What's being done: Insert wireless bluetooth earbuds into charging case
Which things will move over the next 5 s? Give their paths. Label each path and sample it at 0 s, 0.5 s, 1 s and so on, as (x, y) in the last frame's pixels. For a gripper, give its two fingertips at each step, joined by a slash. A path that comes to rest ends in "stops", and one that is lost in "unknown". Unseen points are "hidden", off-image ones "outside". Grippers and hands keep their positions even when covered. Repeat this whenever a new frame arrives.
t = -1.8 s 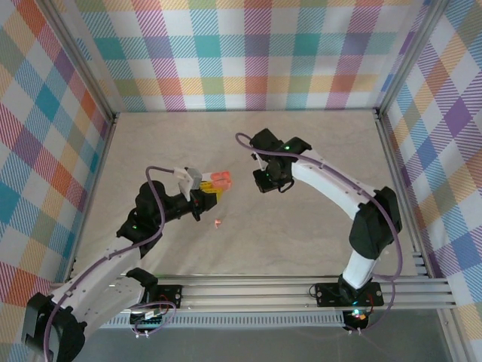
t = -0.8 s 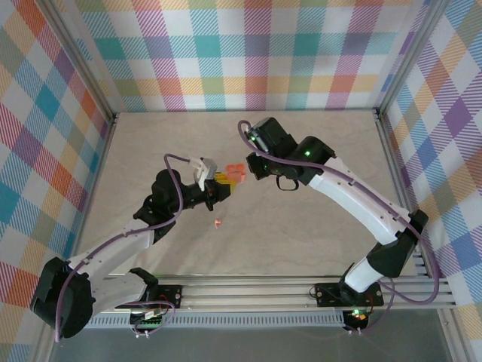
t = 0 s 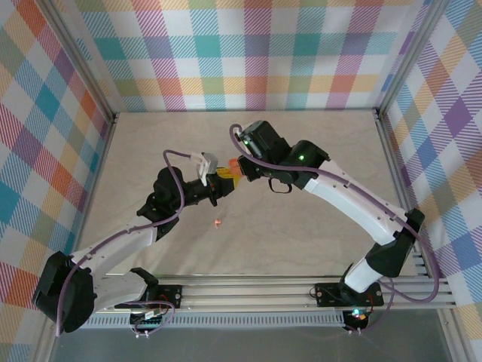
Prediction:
pink charging case: (238, 167) (240, 167) (240, 167) (240, 168) (240, 168) (239, 167) (238, 167) (235, 167) (230, 172) (220, 180) (203, 192)
pink earbud: hidden hidden hidden hidden hidden hidden hidden hidden hidden (224, 181) (208, 193)
robot's left gripper: (237, 173)/(239, 175) (238, 172)/(240, 175) (238, 172)/(240, 174) (238, 173)/(240, 175) (238, 173)/(240, 176) (238, 172)/(240, 174) (237, 172)/(239, 174) (235, 171)/(238, 174) (232, 176)/(234, 179) (215, 188)/(218, 191) (202, 199)/(205, 202)
robot's right gripper: (247, 157)/(252, 155) (246, 158)/(251, 155) (245, 158)/(250, 156) (243, 161)/(251, 158) (240, 163)/(249, 160) (239, 163)/(250, 158) (238, 162)/(249, 158) (235, 161)/(249, 157) (234, 160)/(249, 154) (255, 156)/(269, 153) (245, 188)/(254, 188)

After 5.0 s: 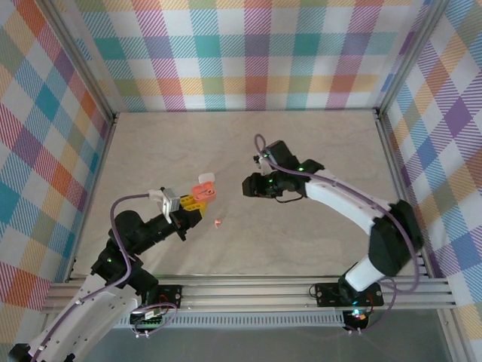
pink earbud: (218, 223) (218, 223) (218, 223) (218, 223) (222, 222) (230, 218) (232, 216) hidden hidden hidden (238, 213)
robot's right gripper: (245, 188)/(254, 189) (219, 210)/(228, 209) (216, 220)/(226, 219) (215, 220)/(224, 219) (218, 219)/(226, 218) (232, 213)/(240, 212) (233, 209)/(241, 208) (228, 213)/(237, 211) (232, 214)/(241, 211) (238, 211)/(246, 207) (245, 203)/(253, 197)

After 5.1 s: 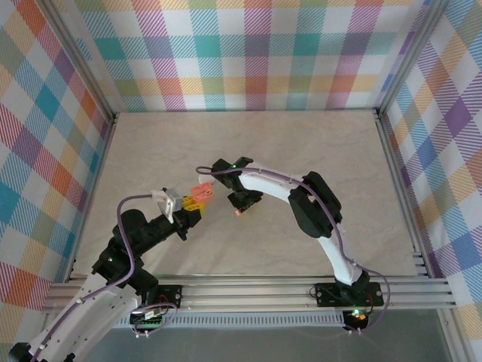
pink charging case: (202, 192) (201, 192) (202, 191) (205, 190) (207, 189) (209, 189) (208, 189) (207, 189) (208, 189) (210, 188) (215, 187)
pink earbud: (206, 193) (206, 193) (207, 192) (209, 190) (212, 189) (214, 189) (213, 189) (212, 189) (212, 189) (214, 189) (220, 187)
robot's left gripper: (200, 200)/(203, 203) (200, 200)/(203, 203) (200, 199)/(202, 202) (204, 196)/(206, 199) (205, 196)/(208, 199) (207, 195)/(210, 198) (206, 195)/(208, 198) (206, 195)/(208, 198) (206, 195)/(209, 198) stops
robot's right gripper: (248, 203)/(255, 198) (237, 214)/(244, 214) (230, 213)/(238, 215) (235, 210)/(242, 211) (236, 203)/(244, 205) (237, 202)/(247, 204) (235, 208)/(245, 210) (233, 207)/(242, 208) (235, 207)/(242, 208) (237, 207)/(241, 207) (245, 195)/(249, 195)

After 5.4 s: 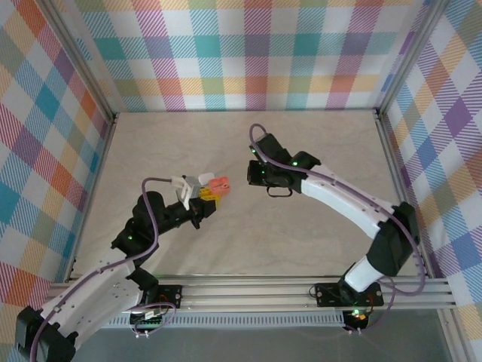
pink charging case: (219, 186) (228, 174) (232, 167) (231, 165) (229, 162) stops
pink earbud: (224, 186) (232, 174) (237, 167) hidden hidden hidden hidden hidden hidden hidden hidden
robot's left gripper: (217, 192)/(219, 195) (229, 177)/(231, 180) (231, 174)/(233, 176) (230, 171)/(232, 173) (227, 168)/(230, 170) stops
robot's right gripper: (255, 171)/(259, 171) (256, 155)/(260, 155) (242, 147)/(246, 146) (228, 151)/(232, 150) (226, 155)/(230, 154) (225, 153)/(230, 152) (224, 156)/(228, 155) (223, 158)/(227, 157) (222, 158)/(229, 156) stops

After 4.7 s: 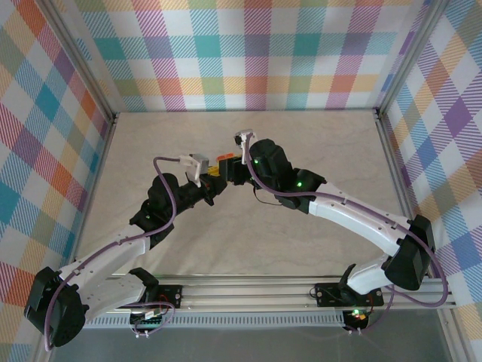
pink charging case: (227, 163) (227, 162) (235, 166) (244, 169) (252, 170) (255, 170) (254, 169) (254, 166) (254, 162) (252, 160) (251, 170)
robot's left gripper: (225, 169)/(228, 171) (225, 168)/(228, 171) (229, 170)/(231, 172) (240, 175)/(242, 178) (250, 175)/(251, 178) (251, 173)/(252, 176) (251, 172)/(253, 174) (252, 170)/(253, 173) (253, 168)/(253, 170) (250, 164)/(253, 170) (213, 170)/(229, 175)
robot's right gripper: (223, 159)/(231, 156) (225, 160)/(235, 157) (227, 154)/(236, 151) (261, 145)/(273, 144) (252, 157)/(261, 156) (251, 155)/(258, 154) (262, 157)/(269, 152) (260, 165)/(268, 163) (257, 162)/(260, 160) (256, 160)/(257, 159) (253, 160)/(256, 162)

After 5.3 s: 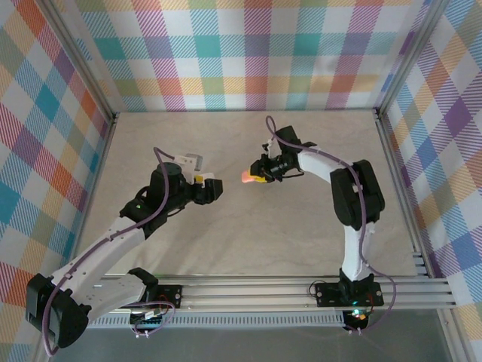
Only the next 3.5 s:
robot's left gripper: (202, 177)/(220, 182) (195, 179)/(214, 183) (188, 169)/(210, 175) (166, 155)/(195, 161) (153, 184)/(179, 184) (156, 179)/(181, 180) (156, 178)/(181, 179) unknown
robot's right gripper: (251, 174)/(255, 176) (254, 175)/(260, 177) (264, 164)/(279, 167) (316, 166)/(344, 168) (318, 183)/(344, 183) (326, 177)/(352, 179) (327, 173)/(352, 176) unknown

